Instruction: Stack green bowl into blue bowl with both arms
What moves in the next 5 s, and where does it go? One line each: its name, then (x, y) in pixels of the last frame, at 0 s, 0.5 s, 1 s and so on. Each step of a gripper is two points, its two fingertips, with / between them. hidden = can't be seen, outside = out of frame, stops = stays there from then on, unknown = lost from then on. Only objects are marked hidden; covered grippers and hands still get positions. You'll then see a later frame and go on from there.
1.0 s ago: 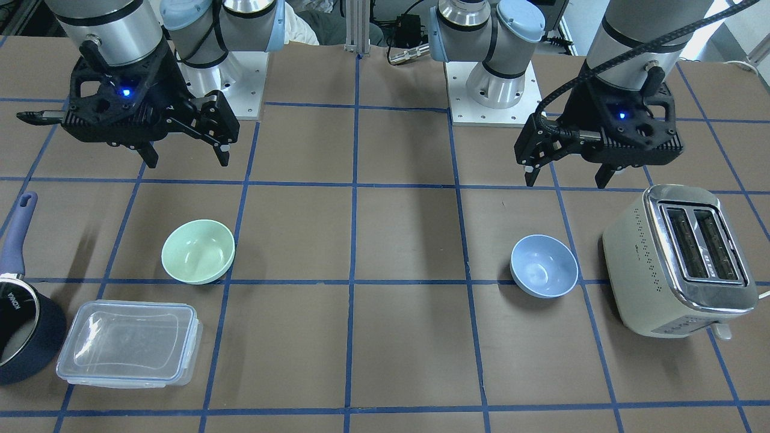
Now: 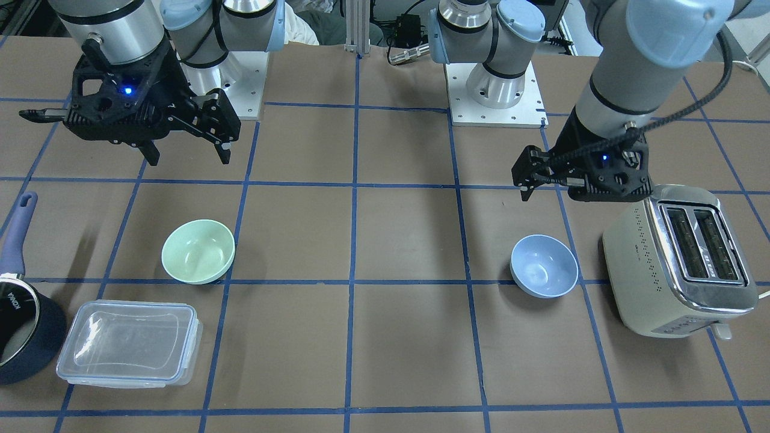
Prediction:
blue bowl: (544, 266) (544, 266) (544, 266) (512, 266) (462, 267) (413, 268) (374, 269) (354, 271) (351, 274) (348, 278) (346, 279)
robot's left gripper: (581, 197)/(525, 197) (553, 238)/(509, 240) (531, 260)/(492, 262) (514, 268)/(500, 269) (483, 275)/(479, 275) (384, 273)/(381, 274) (327, 277)/(323, 277) (332, 278)/(324, 279) (347, 277)/(305, 284) (436, 277)/(383, 280) (553, 203)/(495, 198)
robot's right gripper: (224, 160)/(160, 161) (223, 160)/(159, 161) (222, 160)/(157, 161) (222, 160)/(157, 162) (223, 162)/(158, 163) (222, 162)/(158, 163) (222, 163)/(157, 164) (221, 163)/(156, 164) (214, 168)/(150, 169) (180, 197)/(122, 198) (173, 226)/(125, 225)

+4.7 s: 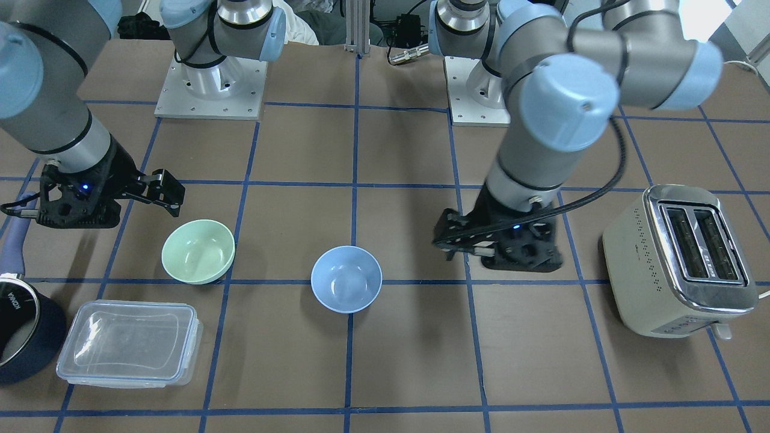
green bowl: (197, 251) (198, 249) (198, 246) (201, 244) (238, 246) (276, 254) (316, 265) (345, 274) stops
robot's left gripper: (503, 256)/(448, 254) (559, 182)/(500, 177) (573, 189)/(513, 184) stops
robot's right gripper: (175, 210)/(121, 211) (177, 233)/(132, 231) (180, 243)/(158, 242) (170, 244)/(168, 244) (189, 239)/(187, 239) (270, 247)/(267, 247) (309, 252)/(306, 252) (320, 264)/(293, 262) (286, 243)/(240, 238) (234, 203)/(176, 202) (223, 176)/(167, 177)

